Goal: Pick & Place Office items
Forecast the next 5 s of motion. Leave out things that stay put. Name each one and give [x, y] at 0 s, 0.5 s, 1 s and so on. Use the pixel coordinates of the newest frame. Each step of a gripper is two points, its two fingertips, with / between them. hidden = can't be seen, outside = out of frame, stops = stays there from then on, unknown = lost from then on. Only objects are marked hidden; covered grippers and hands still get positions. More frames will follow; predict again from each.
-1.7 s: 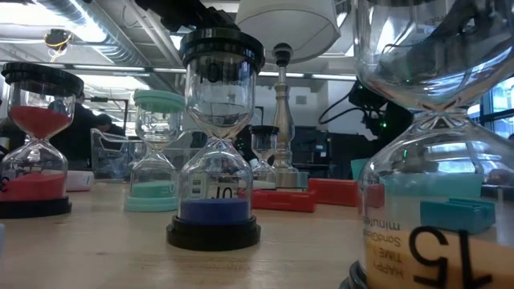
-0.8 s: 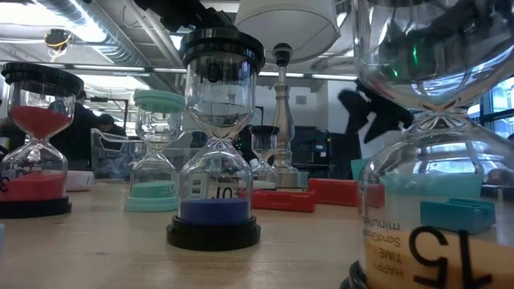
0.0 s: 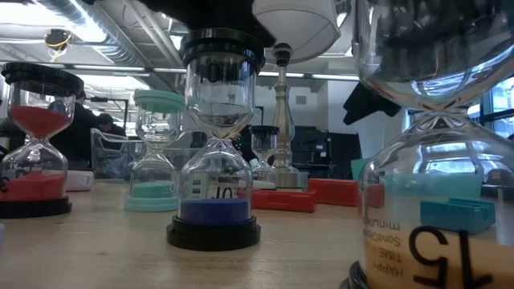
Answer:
red stapler: [345, 193] [345, 193] [345, 193] [345, 193] [345, 193] [349, 188] [370, 168] [391, 147] [403, 134] hidden hidden
robot's left gripper: [257, 33]/[275, 43] [232, 24]/[240, 9] [202, 49]/[209, 34] stops
robot's right gripper: [343, 107]/[343, 120] [328, 85]/[327, 101] [325, 123]/[322, 131] [336, 155]/[328, 153] [333, 192]/[332, 184] [331, 200]/[333, 197] [326, 146]/[331, 152] [365, 123]/[375, 124] [389, 133]/[403, 130] [397, 147]/[414, 144] [380, 157]/[396, 156]

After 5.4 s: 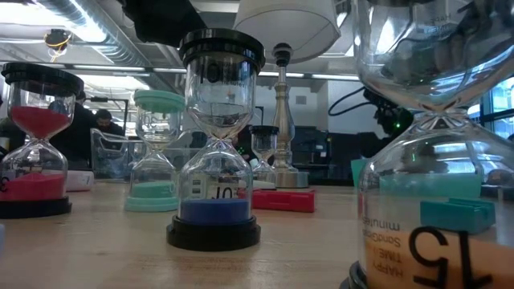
robot's left gripper: [202, 51]/[209, 36] [202, 51]/[209, 36] [202, 51]/[209, 36] [202, 51]/[209, 36] [202, 51]/[209, 36] [202, 51]/[209, 36] [202, 51]/[209, 36] [209, 41]/[218, 22] [245, 54]/[257, 45] [262, 81]/[278, 80] [261, 84]/[277, 83]
robot's right gripper: [375, 167]/[392, 165] [368, 165]/[386, 164] [363, 160]/[386, 160] [338, 118]/[356, 129] [321, 81]/[332, 98] [320, 78]/[331, 94] [320, 78]/[331, 94] [320, 78]/[331, 94] [320, 78]/[331, 94] [322, 84]/[336, 99] [331, 98]/[349, 112]

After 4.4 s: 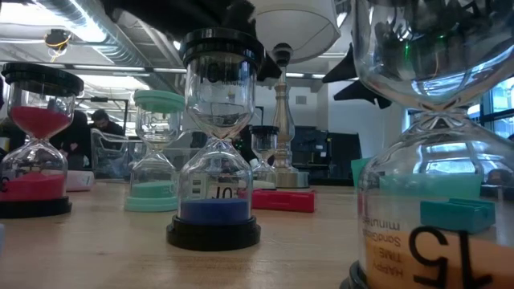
black hourglass with white sand: [263, 157] [263, 157] [263, 157] [263, 157] [263, 157] [263, 157] [263, 157] [263, 157] [262, 157] [241, 116] [191, 95]
robot's left gripper: [264, 78]/[279, 75] [261, 84]/[276, 83] [266, 86]/[281, 80] [267, 97]/[280, 95] [269, 103]/[287, 108] [261, 115]/[284, 115] [250, 123]/[270, 118] [259, 131]/[278, 129] [263, 136]/[280, 133] [267, 102]/[280, 96] [199, 61]/[215, 61]
robot's right gripper: [320, 80]/[332, 96] [330, 98]/[348, 112] stops

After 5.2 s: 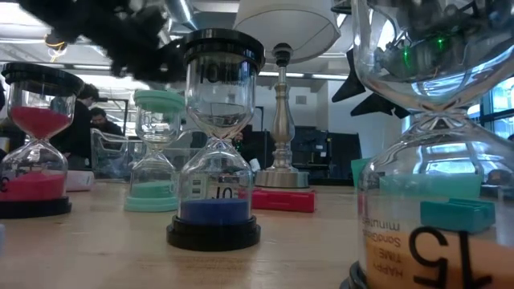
black hourglass with white sand: [166, 99] [144, 115] [123, 132] [118, 139] [117, 142] [116, 144] [133, 155] [140, 158] stops
robot's left gripper: [173, 82]/[189, 80] [124, 109]/[142, 109] [119, 113]/[138, 113] [116, 120]/[134, 119] [115, 125]/[133, 125] [113, 126]/[133, 126] [116, 125]/[136, 126] [135, 103]/[155, 106] [196, 81]/[203, 67] [204, 38]/[199, 20] [223, 53]/[225, 37]

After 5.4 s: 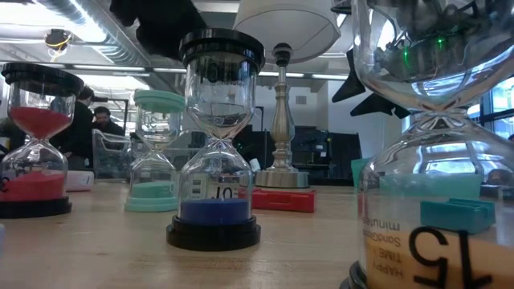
mint green hourglass: [156, 151] [156, 151] [156, 151] [156, 151] [156, 151] [161, 144] [144, 131] [123, 118] [110, 109] [114, 113] [114, 108]
robot's left gripper: [214, 68]/[216, 50] [212, 92]/[220, 72] [198, 97]/[192, 69] [185, 120]/[168, 105] [173, 138]/[168, 126] [175, 134]/[174, 127] [185, 44]/[193, 40] [121, 67]/[133, 69] [106, 100]/[120, 104] [118, 97]/[132, 99] [111, 94]/[126, 98]

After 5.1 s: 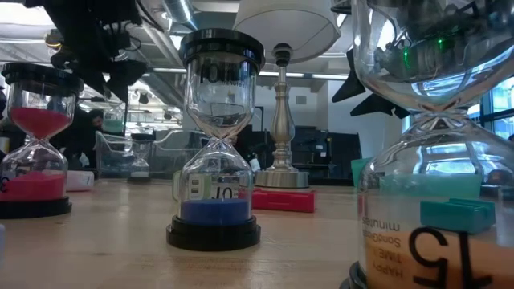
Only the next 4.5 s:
mint green hourglass: [114, 108] [120, 124] [117, 139] [120, 152] [119, 154] stops
robot's left gripper: [112, 96]/[126, 100] [119, 111]/[133, 117] [117, 129]/[132, 133] [121, 139]/[135, 140] [120, 141]/[135, 143] [120, 142]/[136, 144] [123, 117]/[140, 120] [176, 73]/[186, 54] [228, 29]/[221, 6] [240, 59]/[231, 42]

